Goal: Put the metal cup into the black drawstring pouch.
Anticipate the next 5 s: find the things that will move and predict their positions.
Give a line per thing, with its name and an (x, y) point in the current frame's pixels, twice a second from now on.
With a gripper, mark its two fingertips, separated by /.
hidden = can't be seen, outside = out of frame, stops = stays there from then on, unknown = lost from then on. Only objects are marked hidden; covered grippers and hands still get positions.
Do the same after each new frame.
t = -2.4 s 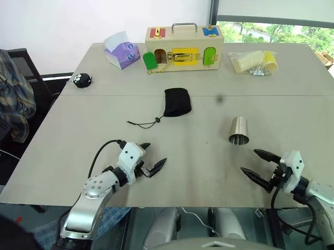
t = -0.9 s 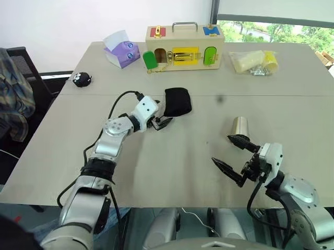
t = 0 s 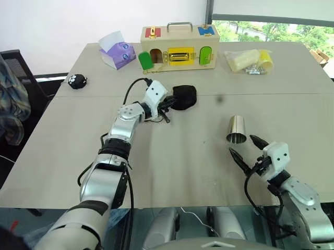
black drawstring pouch: (183, 97) (190, 99) (195, 101) (197, 94) (197, 96) (196, 91) (196, 90) (201, 91) (199, 90) (198, 90) (193, 99)
metal cup: (236, 130) (236, 130) (212, 120) (207, 103) hidden hidden (200, 94) (202, 91) (200, 91) (200, 90) hidden
left gripper: (175, 97)/(177, 99) (180, 93)/(183, 95) (185, 93)/(187, 96) (193, 98)/(195, 100) (200, 100)/(202, 102) (204, 97)/(207, 99) (200, 90)/(203, 92) (197, 81)/(200, 83) (196, 80)/(199, 83) (195, 80)/(198, 82) (191, 75)/(202, 75)
right gripper: (249, 135)/(229, 147) (246, 130)/(236, 136) (222, 117)/(218, 123) (215, 100)/(211, 105) (206, 95)/(204, 99) (202, 94)/(200, 98) (210, 97)/(199, 101) (224, 108)/(208, 115) (198, 114)/(193, 115) (227, 94)/(225, 96) (228, 84)/(225, 86)

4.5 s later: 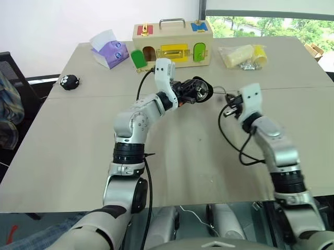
black drawstring pouch: (198, 90) (193, 99) (189, 106) (187, 105) (187, 105) (193, 99) (193, 102) (199, 97) (200, 92) (195, 86) (193, 85)
metal cup: (200, 90) hidden hidden hidden hidden hidden (194, 102) (203, 95) hidden hidden hidden
left gripper: (195, 80)/(198, 82) (191, 75)/(202, 75) (187, 72)/(204, 70) (175, 73)/(193, 71) (172, 72)/(190, 71) (173, 74)/(190, 72) (193, 58)/(212, 71) (204, 60)/(214, 69) (201, 61)/(209, 66) (195, 55)/(209, 64) (197, 63)/(208, 73)
right gripper: (227, 94)/(225, 96) (228, 84)/(225, 86) (230, 88)/(226, 90) (214, 110)/(208, 114) (215, 109)/(212, 112) (226, 51)/(224, 53) (213, 22)/(211, 23) (206, 4)/(203, 5) (205, 0)/(202, 0) stops

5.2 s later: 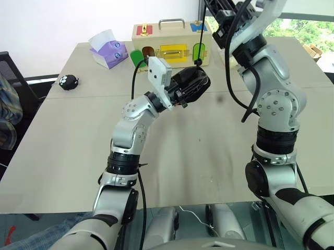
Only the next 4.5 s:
black drawstring pouch: (192, 85) (199, 93) (194, 85) (200, 91) (193, 94) (190, 90) (197, 93) (205, 93) (217, 105) (227, 122)
metal cup: hidden (204, 89) (197, 83) (201, 89) (194, 93) (192, 89) hidden hidden hidden hidden
left gripper: (197, 67)/(208, 77) (192, 61)/(202, 74) (191, 58)/(203, 70) (193, 58)/(204, 68) (194, 57)/(205, 66) (196, 61)/(202, 64) (199, 68)/(205, 70) (196, 75)/(205, 79) (177, 95)/(187, 101) (154, 119)/(163, 126)
right gripper: (206, 0)/(203, 0) (207, 0)/(203, 0) (203, 0)/(200, 0) (198, 0)/(195, 0) (195, 0)/(192, 0) (196, 0)/(193, 0) (225, 0)/(222, 0) (226, 0)/(223, 0) (229, 33)/(222, 35) (242, 76)/(230, 83)

